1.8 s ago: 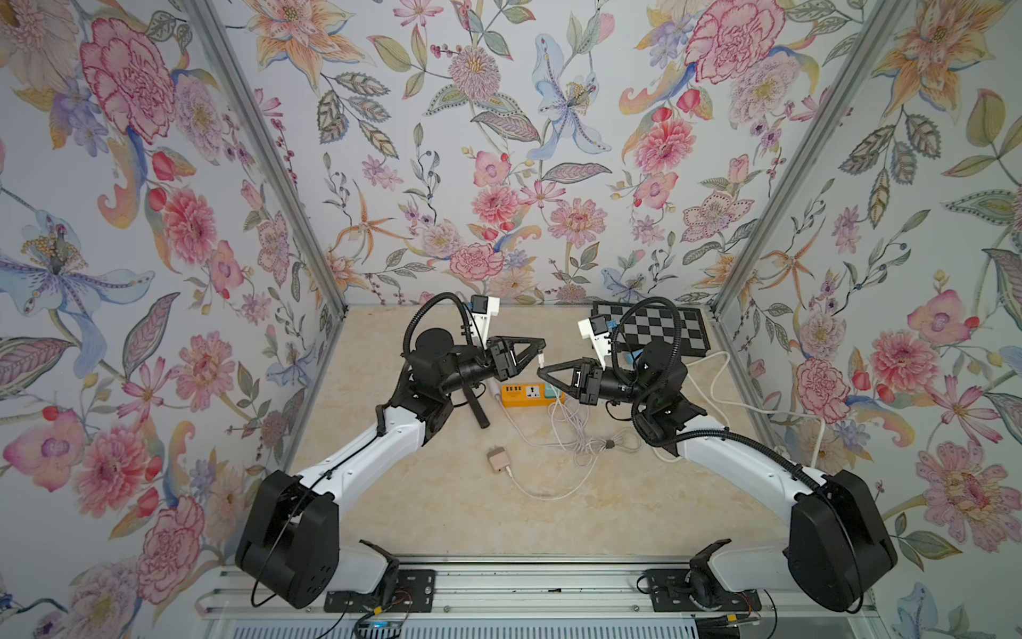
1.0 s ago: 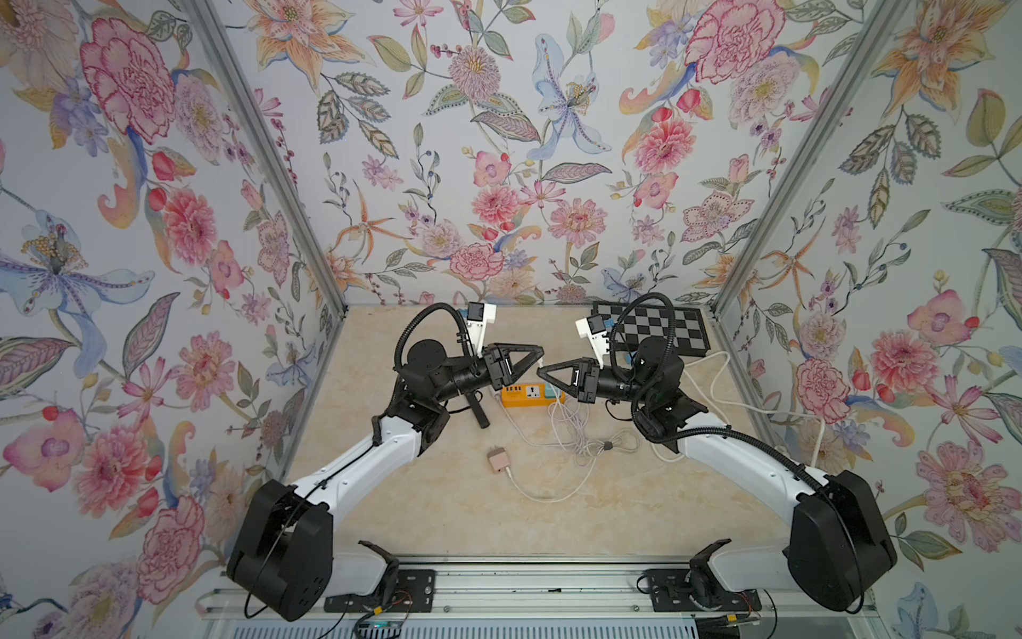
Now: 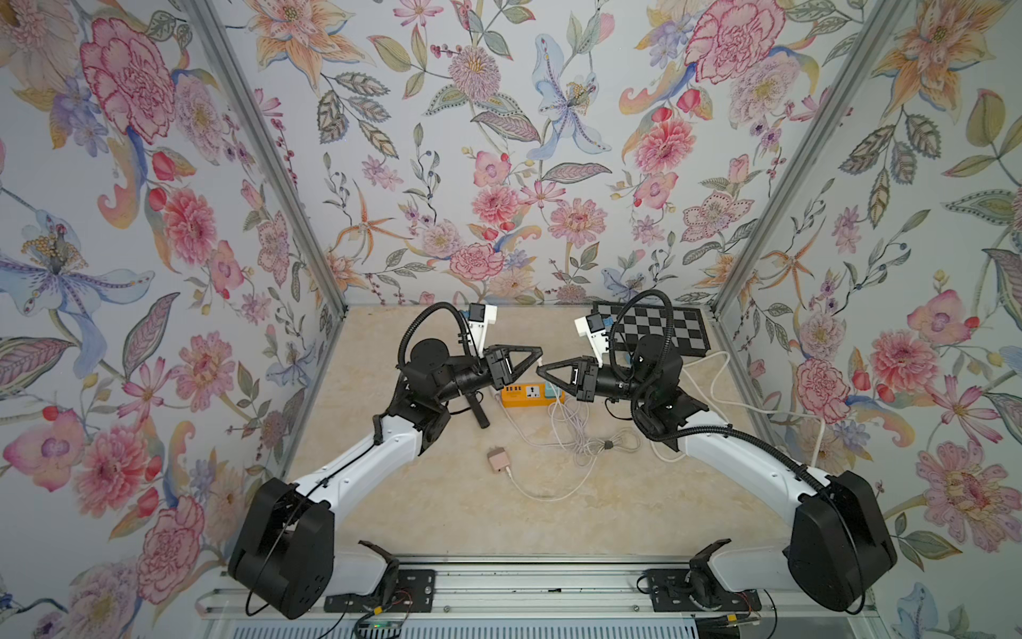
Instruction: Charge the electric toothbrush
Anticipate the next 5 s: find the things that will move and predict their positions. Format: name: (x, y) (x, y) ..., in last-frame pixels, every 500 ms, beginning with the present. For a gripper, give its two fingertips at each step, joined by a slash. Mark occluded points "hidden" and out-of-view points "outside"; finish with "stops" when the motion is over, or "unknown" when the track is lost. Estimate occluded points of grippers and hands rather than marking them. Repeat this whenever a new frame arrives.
black electric toothbrush: (473, 399) (473, 399) (473, 399) (473, 399) (473, 399) (473, 399) (473, 399) (473, 399) (474, 383) (477, 356) (479, 334)
robot's left gripper: (539, 352)/(541, 351) (535, 344)/(535, 343) (532, 332)/(532, 332) (532, 330)/(532, 330) (532, 330)/(532, 330) (453, 339)/(466, 331) (459, 409)/(476, 399) (470, 408)/(482, 401) (477, 409)/(483, 405) (484, 350)/(486, 344) (484, 342)/(485, 336)
robot's right gripper: (539, 371)/(539, 370) (539, 366)/(541, 364) (542, 350)/(540, 350) (537, 342)/(535, 343) (534, 338)/(533, 338) (559, 356)/(559, 356) (562, 380)/(562, 380) (560, 383)/(561, 383) (561, 385)/(562, 385) (529, 383)/(530, 383) (511, 377)/(511, 376)

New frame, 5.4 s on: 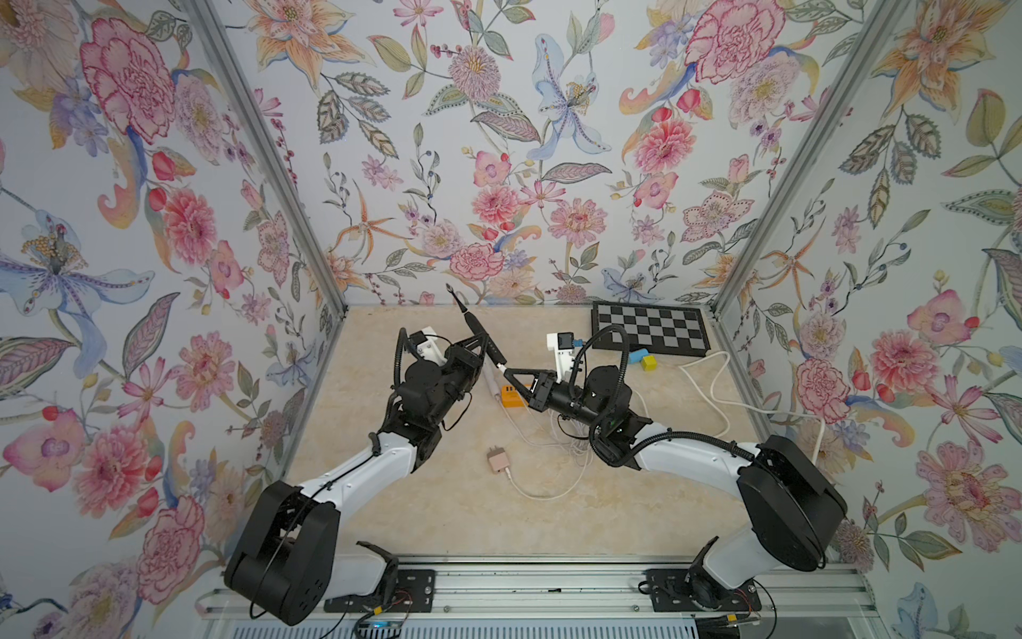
black electric toothbrush: (479, 332) (479, 332) (480, 331) (481, 329) (481, 326) (482, 321) (483, 314) (477, 332) (438, 382) (445, 384) (452, 387)
robot's left gripper: (486, 340)/(486, 334) (486, 340)/(486, 333) (490, 339)/(489, 332) (489, 336)/(488, 330) (489, 335)/(488, 329) (491, 330)/(490, 324) (495, 323)/(494, 317) (483, 340)/(484, 334) (441, 390)/(445, 383) (454, 398)/(462, 386) (467, 397)/(482, 384)
robot's right gripper: (506, 372)/(507, 372) (508, 374)/(509, 374) (510, 373)/(511, 373) (512, 368)/(512, 367) (513, 365)/(514, 364) (514, 357)/(515, 357) (516, 350)/(517, 350) (515, 358)/(520, 356) (538, 381)/(550, 375) (542, 387)/(556, 380) (543, 389)/(558, 383)

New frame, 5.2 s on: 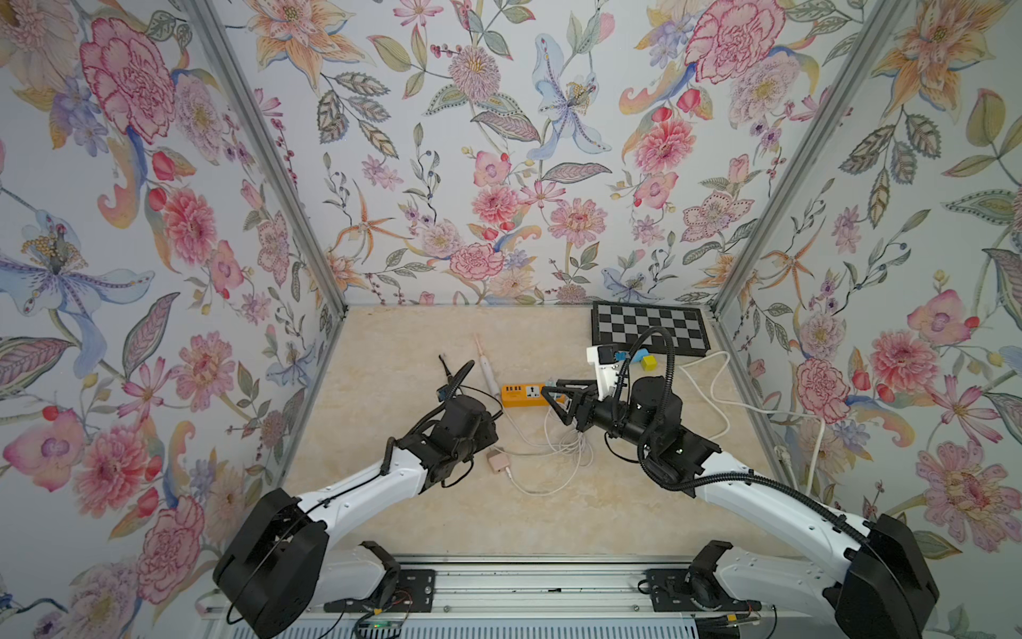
pink charger adapter: (498, 458) hidden (498, 458) hidden hidden hidden hidden hidden hidden hidden (514, 356)
white charging cable: (545, 457) (545, 457) (545, 457) (545, 457) (545, 457) (542, 453) (537, 443) (533, 444) (521, 452) (523, 444) (526, 436)
robot's left gripper: (479, 433)/(494, 422) (493, 461)/(510, 450) (484, 453)/(501, 445) (492, 469)/(509, 460) (492, 465)/(514, 455) (487, 460)/(502, 455) (480, 415)/(494, 408) (477, 421)/(491, 414) (450, 457)/(466, 451) (494, 379)/(499, 365) (509, 355)/(509, 340)
robot's right gripper: (543, 390)/(558, 384) (544, 392)/(560, 386) (545, 391)/(561, 386) (545, 393)/(561, 387) (548, 392)/(564, 387) (549, 393)/(566, 388) (549, 393)/(565, 387) (545, 393)/(561, 388) (544, 392)/(560, 388) (527, 394)/(542, 388) (508, 371)/(524, 365)

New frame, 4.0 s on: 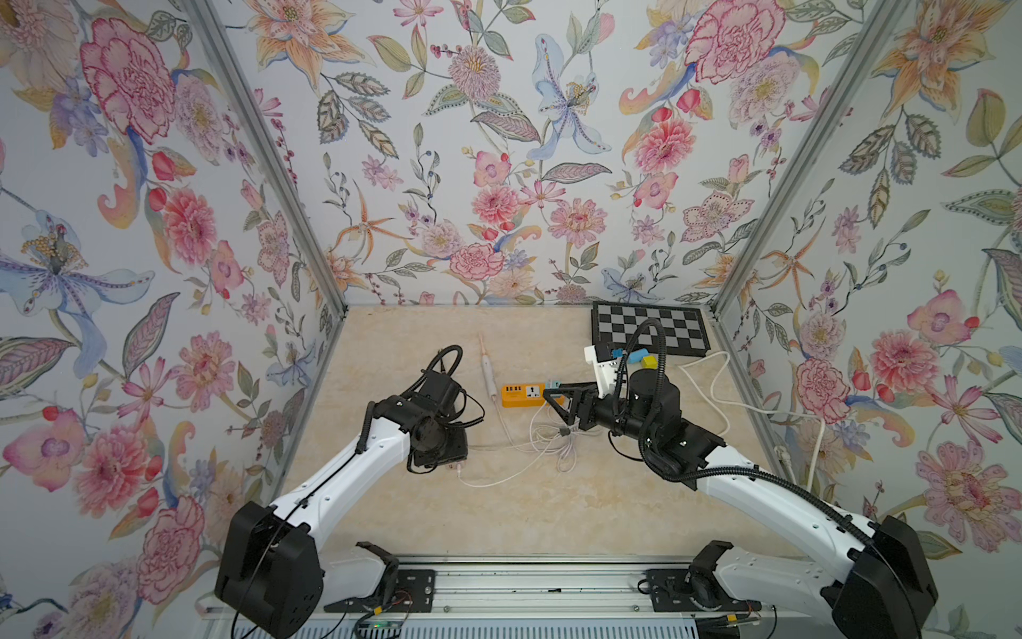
white charging cable: (521, 452) (523, 444) (526, 436) (526, 438) (518, 456) (548, 446) stops
robot's left gripper: (450, 457)/(466, 451) (494, 379)/(499, 365) (509, 355)/(509, 340) (514, 353)/(514, 338) (506, 357)/(510, 330) (445, 334)/(478, 329) (439, 368)/(479, 392) (436, 381)/(475, 410) stops
robot's right gripper: (544, 392)/(560, 388) (527, 394)/(542, 388) (508, 371)/(524, 365) (510, 350)/(519, 345) (512, 356)/(519, 351) (535, 367)/(538, 357) (529, 379)/(529, 371) (531, 389)/(531, 381) stops

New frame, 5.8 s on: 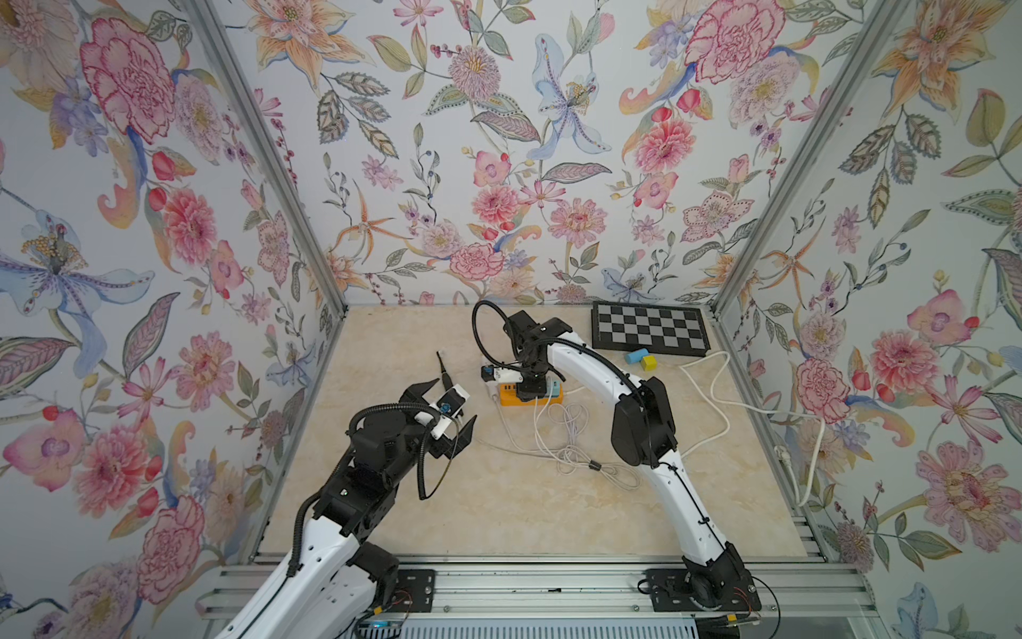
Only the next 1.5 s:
robot's left gripper: (439, 383)/(476, 413) (428, 373)/(471, 388) (379, 395)/(424, 390) (360, 408)/(402, 401)
robot's right gripper: (523, 401)/(522, 383) (500, 373)/(507, 341) (604, 385)/(641, 369) (652, 403)/(690, 403)

